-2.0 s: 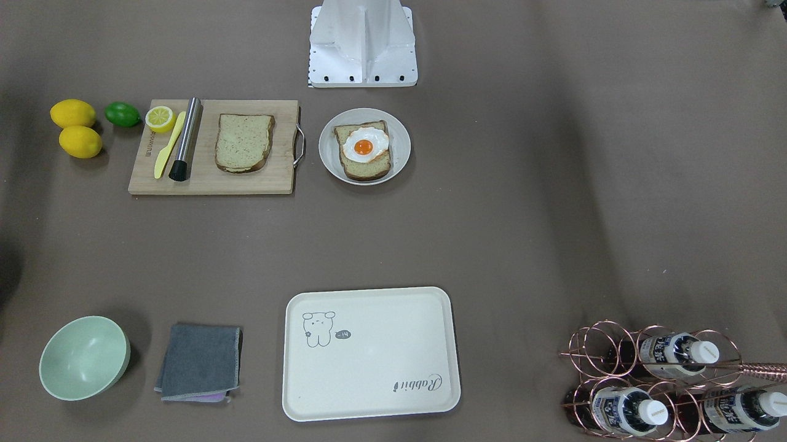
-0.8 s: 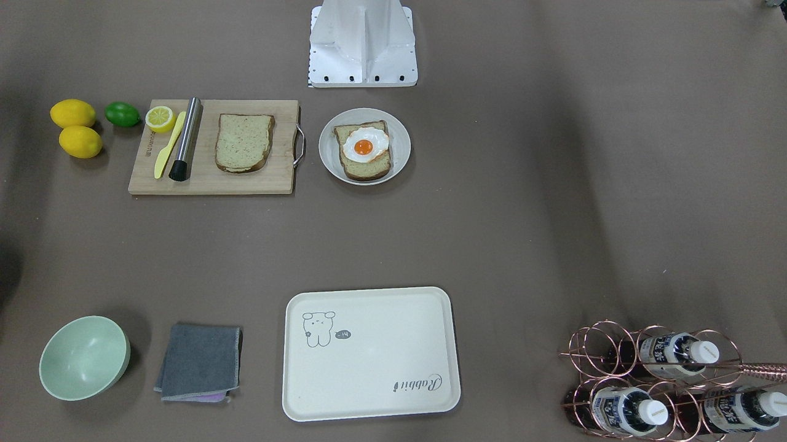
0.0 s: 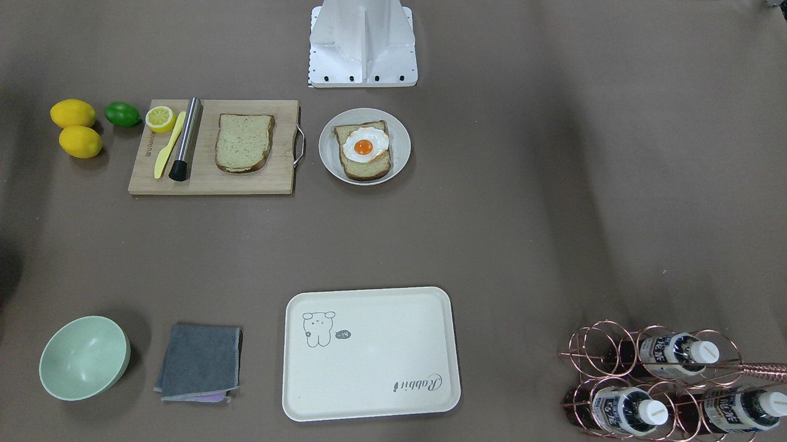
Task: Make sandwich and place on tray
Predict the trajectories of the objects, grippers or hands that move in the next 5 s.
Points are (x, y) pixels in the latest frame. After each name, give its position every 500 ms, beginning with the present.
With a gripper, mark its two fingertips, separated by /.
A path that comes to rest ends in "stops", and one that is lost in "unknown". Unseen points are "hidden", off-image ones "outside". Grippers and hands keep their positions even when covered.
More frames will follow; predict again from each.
robot's left gripper: outside outside outside outside outside outside outside outside (755, 187)/(714, 172) (650, 195)/(614, 181) (569, 197)/(532, 185)
robot's right gripper: outside outside outside outside outside outside outside outside outside outside (110, 191)/(71, 201)

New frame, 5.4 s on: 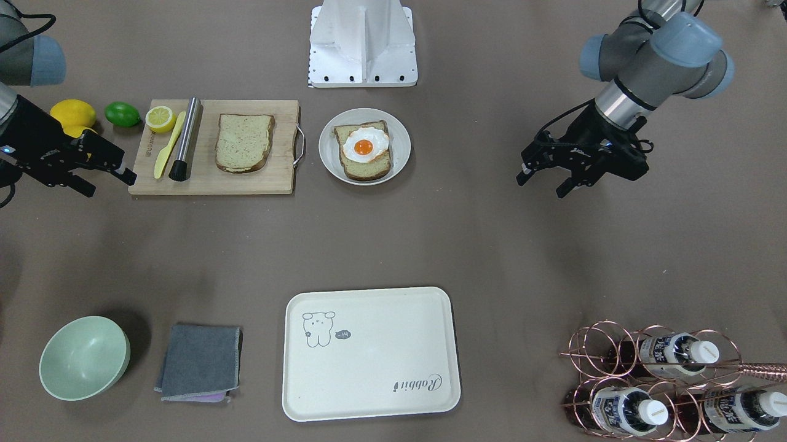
plain bread slice: (243, 142) (243, 142) (243, 142) (243, 142) (243, 142) (243, 142) (245, 142) (247, 142) (265, 129) (298, 124) (338, 122)
robot's right gripper: (157, 172)/(120, 183) (218, 150)/(181, 163) (234, 131)/(198, 145) (235, 131)/(207, 142) (238, 133)/(212, 142) (236, 133)/(209, 141) (236, 135)/(214, 142) (228, 139)/(226, 139) (243, 124)/(241, 125) (289, 119)/(288, 120) (338, 114)/(336, 115)

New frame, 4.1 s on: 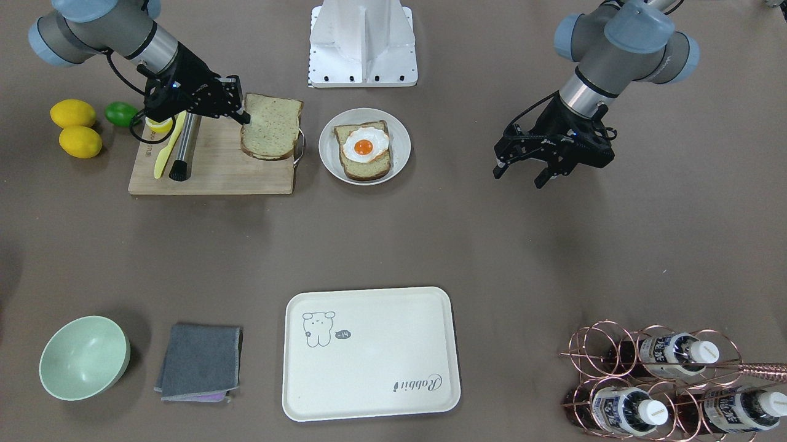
plain bread slice: (271, 125) (310, 123) (349, 121) (367, 135) (363, 145) stops
robot's left gripper: (535, 187)/(497, 177) (533, 189)/(495, 180) (532, 190)/(494, 182) (533, 191)/(495, 183) (531, 193)/(493, 185) (526, 195)/(488, 186) (492, 187)/(455, 178) (443, 163)/(411, 154) (424, 151)/(398, 144) (415, 151)/(395, 145) (406, 154)/(398, 152)
robot's right gripper: (251, 122)/(249, 123) (304, 116)/(303, 116) (346, 117)/(345, 117) (346, 130)/(344, 131) (341, 143)/(339, 143) (353, 138)/(334, 145) (350, 136)/(316, 149) (305, 163)/(268, 173) (280, 181)/(243, 188) (278, 184)/(241, 190) (275, 185)/(238, 192)

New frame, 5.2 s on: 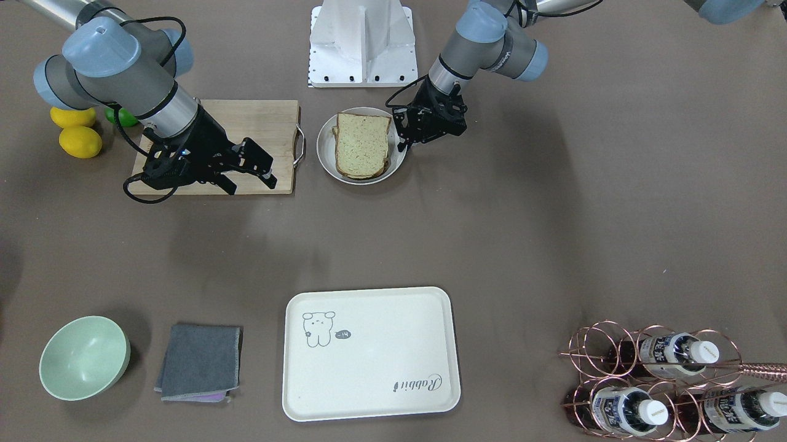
plain bread slice: (363, 145) (359, 171) (355, 196) (353, 227) (358, 272) (363, 316) (368, 353) stops
round white plate: (362, 146) (358, 170) (354, 194) (351, 223) (356, 269) (360, 315) (364, 352) stops
bread slice with fried egg: (362, 150) (357, 175) (353, 200) (350, 229) (355, 274) (359, 319) (363, 356) stops
robot's left gripper: (402, 152)/(400, 151) (397, 144)/(396, 144) (396, 163)/(394, 163) (398, 211)/(396, 211) (398, 260)/(396, 261) (400, 303)/(399, 304) (403, 320)/(402, 321) (404, 314)/(396, 319) (413, 313)/(395, 324) (444, 316)/(423, 328) (491, 286)/(461, 299)
robot's right gripper: (273, 186)/(237, 192) (272, 185)/(235, 191) (272, 184)/(235, 190) (255, 177)/(219, 184) (238, 173)/(203, 181) (236, 175)/(202, 182) stops

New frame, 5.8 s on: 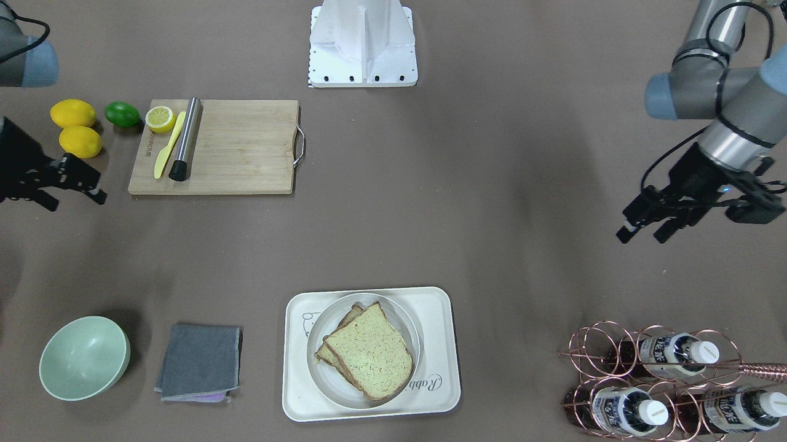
robot's left gripper: (653, 242)/(618, 241) outside/(742, 228) outside outside outside outside stops
robot's right gripper: (129, 199)/(87, 206) outside outside outside outside outside outside stops

